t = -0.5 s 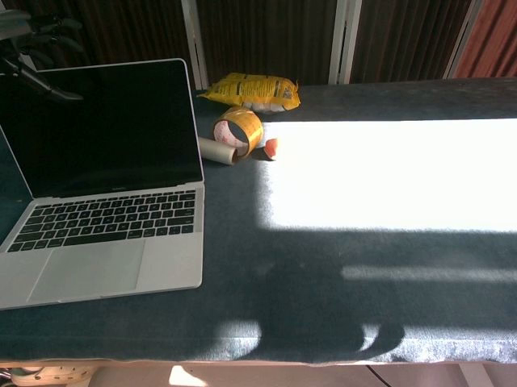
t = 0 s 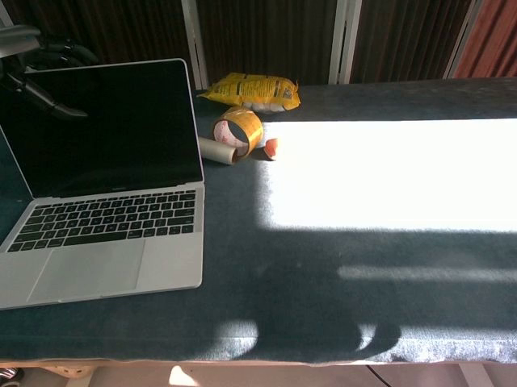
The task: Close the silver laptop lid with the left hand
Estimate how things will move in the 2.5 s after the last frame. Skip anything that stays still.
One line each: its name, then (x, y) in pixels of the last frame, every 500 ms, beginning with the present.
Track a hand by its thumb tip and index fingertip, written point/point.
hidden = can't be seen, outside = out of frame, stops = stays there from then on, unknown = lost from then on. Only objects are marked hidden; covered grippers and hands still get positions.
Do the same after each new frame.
silver laptop: (100, 184) (101, 193) (98, 251) (102, 256) stops
left robot hand: (86, 114)/(97, 62) (82, 152)/(91, 86) (67, 238)/(99, 185) (48, 331)/(86, 273) (39, 307)/(87, 229) (11, 260)/(72, 156)

